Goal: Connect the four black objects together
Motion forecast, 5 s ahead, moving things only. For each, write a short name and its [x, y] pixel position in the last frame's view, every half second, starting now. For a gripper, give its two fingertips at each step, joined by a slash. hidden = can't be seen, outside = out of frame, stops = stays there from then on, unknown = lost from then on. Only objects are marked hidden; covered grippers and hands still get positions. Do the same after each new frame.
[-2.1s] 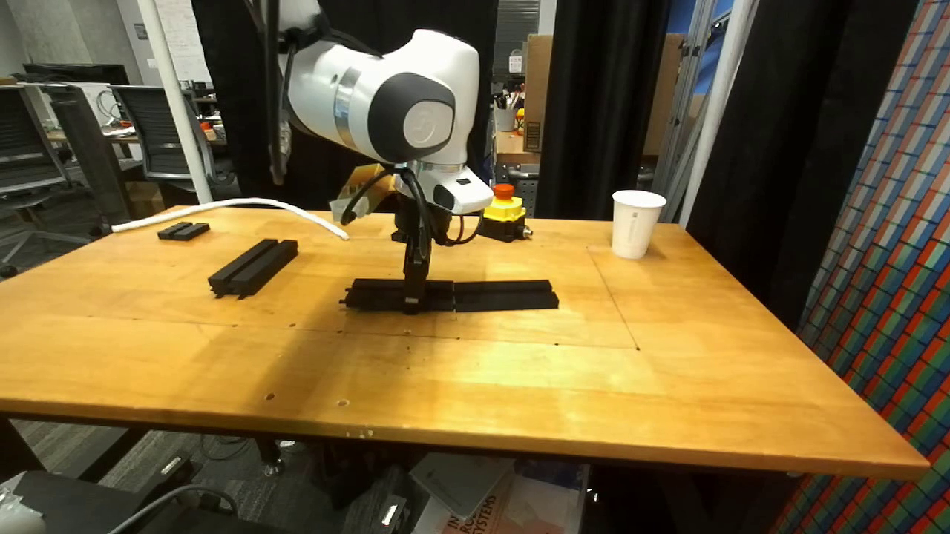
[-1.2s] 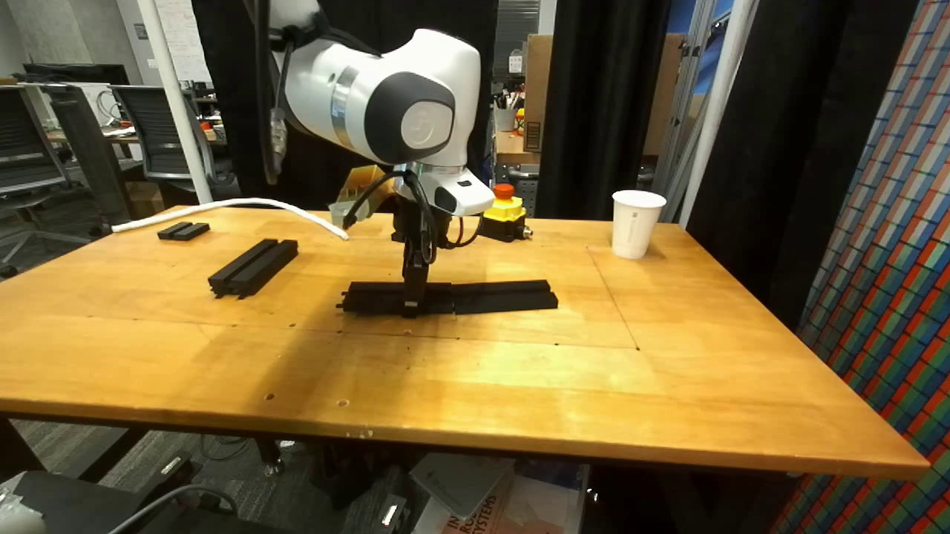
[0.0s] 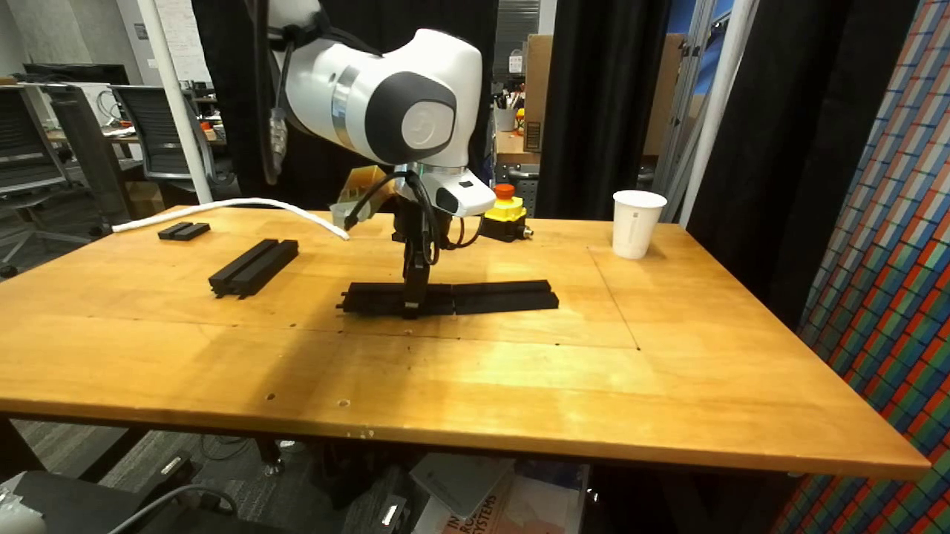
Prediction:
gripper: [411, 318]/[411, 293] [413, 320]/[412, 294] [419, 333]/[417, 298] [419, 333]/[417, 298] [425, 327]/[420, 293] [430, 321]/[423, 287] [433, 317]/[425, 283] [438, 312]/[429, 278] [433, 307]/[424, 274] [368, 250]/[349, 228] [312, 203]/[280, 196]

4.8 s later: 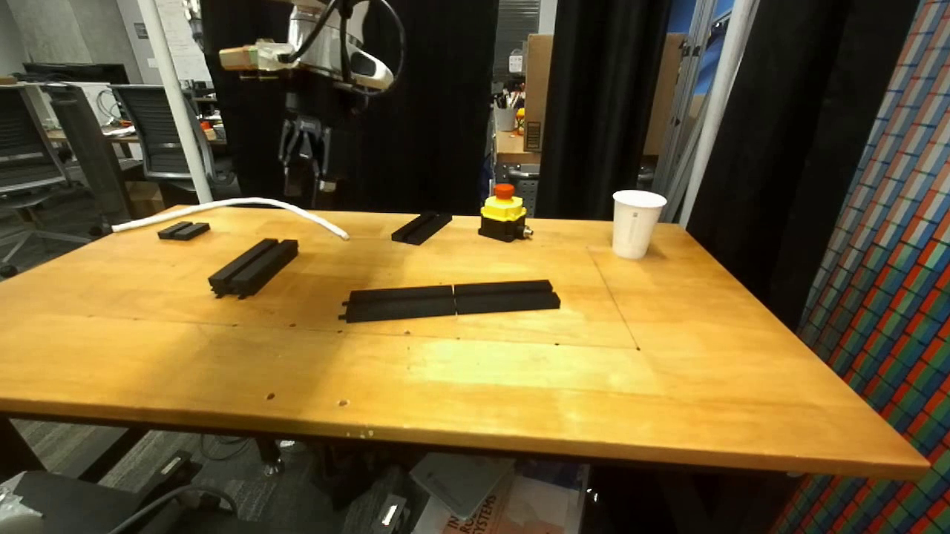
black track piece: [254, 263] [254, 263] [254, 263] [254, 263] [254, 263] [254, 263] [254, 263] [255, 263] [255, 262] [249, 256] [239, 243]
gripper: [325, 210]/[298, 198] [312, 215]/[271, 214] [300, 214]/[254, 220] [281, 223]/[235, 224] [283, 240]/[237, 240] [283, 254]/[237, 252] [282, 260]/[237, 258] [281, 262]/[236, 258] [276, 264]/[242, 262] [265, 263]/[236, 255] [247, 251]/[232, 236]

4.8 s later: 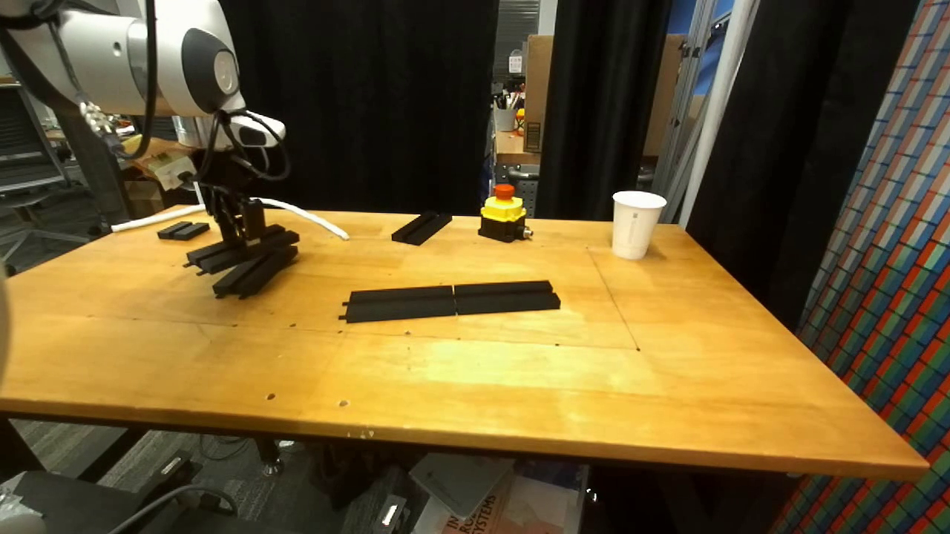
black track piece: [243, 249] [235, 252] [233, 268] [247, 285] [271, 292] [281, 292] [270, 292] [266, 297] [268, 299] [275, 301] [283, 303]
gripper: [254, 256]/[233, 243] [235, 254]/[232, 236] [224, 279]/[236, 258] [237, 297]/[255, 275] [262, 305]/[280, 281] [277, 305]/[293, 281] [258, 305]/[276, 280] [256, 310]/[273, 285] [258, 313]/[275, 288] [265, 315]/[280, 290] [276, 315]/[290, 290]

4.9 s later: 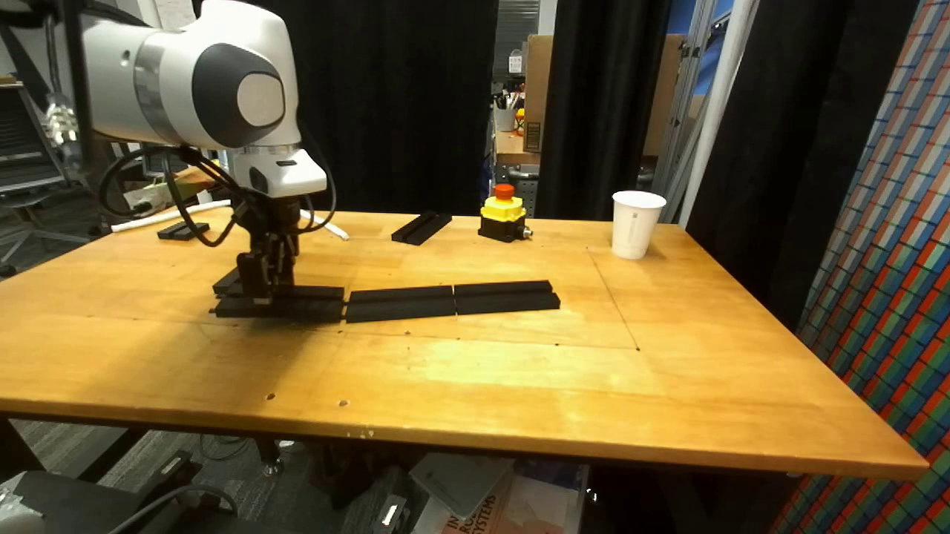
gripper: [272, 315]/[287, 290] [281, 315]/[294, 291] [282, 316]/[294, 292] [282, 320]/[295, 295] [282, 320]/[295, 295] [279, 320]/[296, 288] [279, 320]/[297, 287] [283, 323]/[302, 291] stops

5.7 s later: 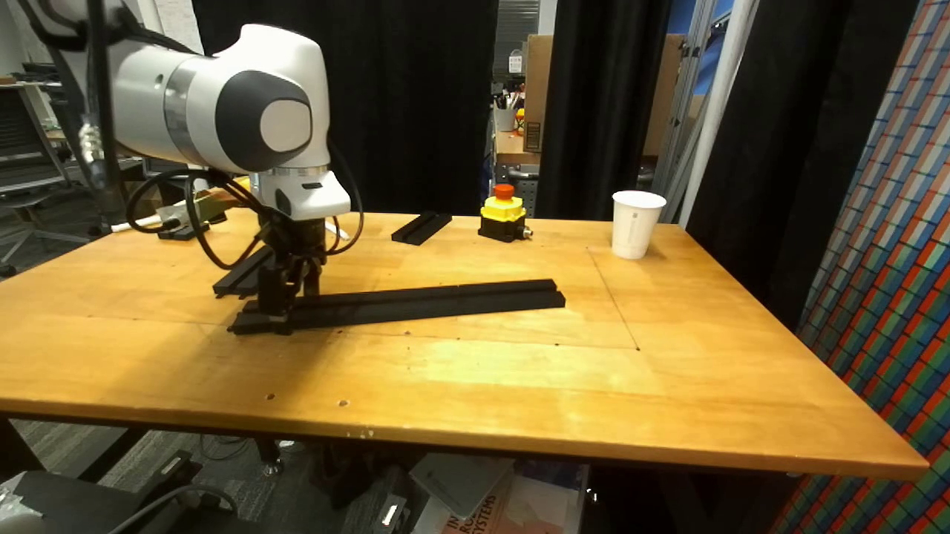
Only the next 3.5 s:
gripper: [287, 332]/[311, 299] [289, 310]/[304, 277] [264, 242]/[259, 223] [282, 230]/[255, 218] [274, 255]/[231, 251] [274, 258]/[223, 268] [289, 253]/[241, 263] [293, 257]/[247, 263]

